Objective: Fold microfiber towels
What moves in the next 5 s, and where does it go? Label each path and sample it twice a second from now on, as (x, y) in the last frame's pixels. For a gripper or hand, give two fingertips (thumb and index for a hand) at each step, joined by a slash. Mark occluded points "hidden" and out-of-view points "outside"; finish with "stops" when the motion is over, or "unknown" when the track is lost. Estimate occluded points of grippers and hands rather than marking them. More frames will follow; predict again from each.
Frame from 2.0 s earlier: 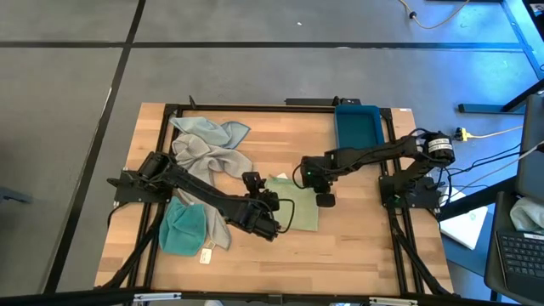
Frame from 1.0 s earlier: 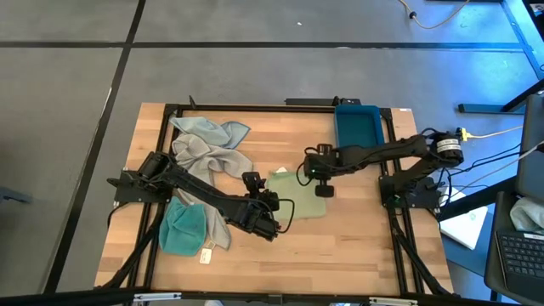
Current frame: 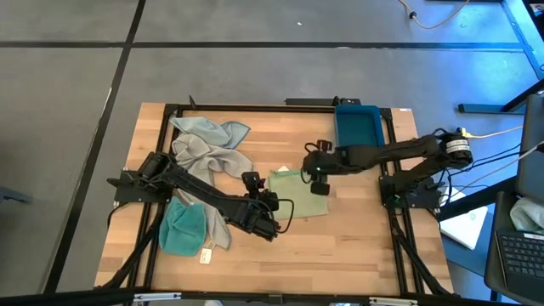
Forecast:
light green towel: (298, 194) (298, 194) (298, 194) (298, 194) (298, 194) (298, 194) (301, 189) (311, 179) (328, 153) (314, 145) (315, 134)
human hand: outside outside outside outside outside outside outside outside outside (249, 292)/(266, 289) (263, 278)/(279, 275)
robot's left gripper: (265, 179)/(267, 189) (260, 179)/(262, 187) (290, 206)/(290, 217) (288, 215)/(287, 225) (287, 211)/(285, 221) (283, 213)/(283, 215) (283, 205)/(283, 205) (297, 171)/(297, 171) (318, 131)/(318, 131) (313, 118)/(313, 118) (316, 113)/(316, 113)
robot's right gripper: (309, 174)/(310, 164) (307, 216)/(305, 205) (317, 220)/(316, 210) (321, 214)/(321, 205) (322, 212)/(321, 205) (321, 210)/(321, 209) (322, 205)/(322, 205) (333, 185)/(333, 185) (346, 163)/(346, 162) (325, 159)/(326, 158) (331, 150)/(332, 150)

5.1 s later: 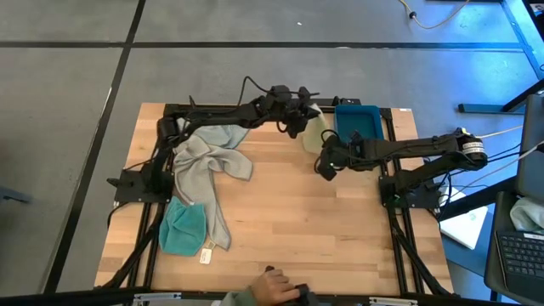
light green towel: (316, 132) (332, 131) (338, 137) (339, 137) (339, 138) (343, 136) (348, 134) (350, 133) (352, 133) (354, 134) (357, 136)
human hand: (266, 275)/(282, 271) (285, 276)/(301, 273) (289, 277)/(305, 275) (290, 275)/(306, 273) (253, 273)/(269, 267) outside outside outside outside outside outside
robot's left gripper: (320, 115)/(320, 115) (337, 111)/(337, 111) (340, 114)/(340, 114) (342, 111)/(341, 113) (319, 80)/(319, 84) (300, 81)/(300, 87) (287, 97)/(288, 103) (281, 109)/(282, 114) (282, 111)/(283, 116) (282, 110)/(284, 116) (284, 114)/(285, 120)
robot's right gripper: (330, 151)/(331, 151) (348, 148)/(349, 147) (361, 148)/(362, 147) (367, 150)/(368, 149) (371, 149)/(371, 148) (372, 138)/(373, 138) (377, 129)/(378, 129) (381, 127)/(382, 127) (383, 129)/(384, 129) (389, 129)/(390, 129) (383, 131)/(388, 131)

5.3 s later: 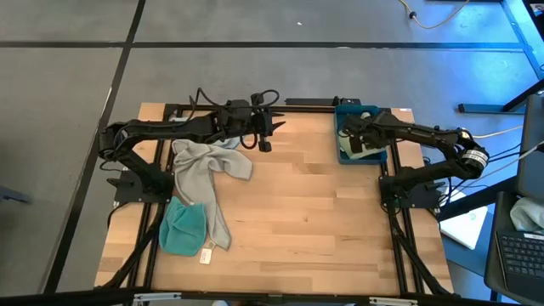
robot's left gripper: (284, 116)/(285, 121) (284, 118)/(285, 124) (284, 121)/(284, 126) (282, 119)/(283, 124) (279, 119)/(280, 124) (279, 119)/(279, 124) (278, 119)/(279, 125) (277, 119)/(278, 124) (277, 119)/(278, 124) (257, 123)/(258, 128) (246, 155)/(246, 160)
robot's right gripper: (376, 142)/(382, 140) (364, 149)/(368, 147) (362, 155)/(368, 152) (358, 143)/(371, 136) (352, 140)/(361, 132) (360, 144)/(362, 142) (355, 147)/(356, 146) (351, 140)/(351, 140) (352, 128)/(354, 126) (326, 136)/(327, 133) (314, 160)/(314, 157)

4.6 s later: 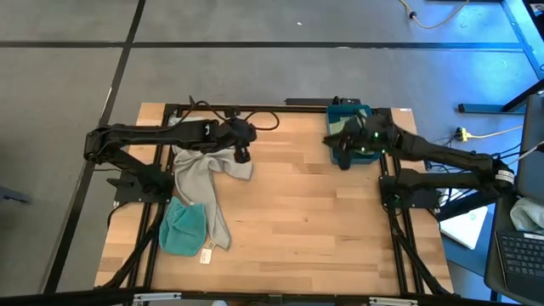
gray towel: (211, 158) (211, 158) (211, 158) (211, 158) (212, 158) (225, 158) (254, 160) (269, 159) (262, 157) (266, 158) (269, 158)
gray towel with tag: (202, 197) (202, 197) (202, 197) (202, 197) (203, 198) (207, 199) (216, 200) (221, 201) stops
robot's left gripper: (251, 127)/(253, 132) (246, 161)/(245, 167) (244, 172)/(242, 183) (243, 169)/(241, 180) (245, 169)/(245, 170) (259, 163)/(259, 163) (262, 138)/(262, 138) (262, 125)/(262, 125) (265, 124)/(265, 124) (262, 121)/(262, 121) (258, 123)/(258, 123)
robot's right gripper: (322, 142)/(323, 139) (312, 162)/(312, 158) (312, 168)/(312, 164) (312, 168)/(312, 164) (312, 168)/(312, 164) (309, 170)/(309, 166) (285, 179)/(284, 168) (274, 188)/(272, 171) (267, 190)/(266, 177) (276, 191)/(275, 187) (278, 187)/(278, 187)

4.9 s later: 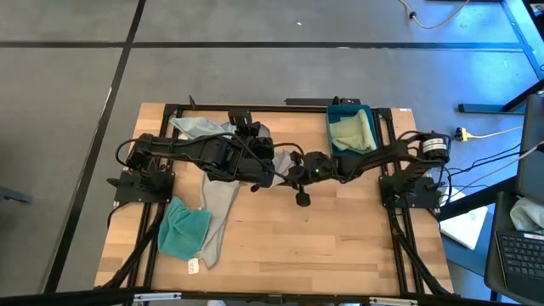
gray towel: (269, 158) (269, 158) (271, 150) (274, 135) (281, 147) (290, 182) (286, 185) (281, 188) (276, 184) (283, 202) (285, 236)
robot's left gripper: (258, 123)/(258, 123) (258, 123)/(258, 123) (251, 116)/(251, 116) (245, 101)/(245, 101) (251, 133)/(251, 133) (244, 192)/(244, 192) (232, 188)/(232, 188) (238, 162)/(238, 162) (229, 158)/(229, 158) (227, 201)/(227, 201) (219, 224)/(219, 224)
robot's right gripper: (277, 185)/(277, 185) (281, 192)/(281, 190) (288, 162)/(288, 162) (320, 107)/(320, 107) (330, 119)/(330, 119) (338, 163)/(338, 162) (342, 157)/(343, 156) (326, 140)/(326, 139) (314, 142)/(314, 142) (341, 187)/(340, 187) (348, 220)/(347, 220)

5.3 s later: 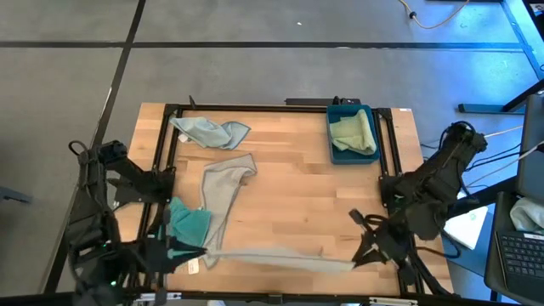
gray towel: (281, 259) (274, 239) (272, 207) (274, 214) (275, 219) stops
robot's left gripper: (207, 250)/(207, 250) (218, 204)/(218, 204) (222, 166)/(222, 166) (229, 182)/(229, 182) (228, 216)/(228, 216) (227, 223)/(227, 224) (228, 225)/(228, 231) (244, 188)/(246, 193) (264, 190)/(265, 195) (278, 193)/(280, 198) (296, 214)/(296, 220)
robot's right gripper: (350, 266)/(350, 266) (327, 199)/(327, 198) (325, 172)/(325, 172) (322, 198)/(322, 197) (324, 225)/(324, 225) (320, 237)/(320, 235) (321, 246)/(318, 238) (304, 216)/(303, 208) (311, 237)/(309, 230) (316, 251)/(313, 243) (311, 241)/(309, 234)

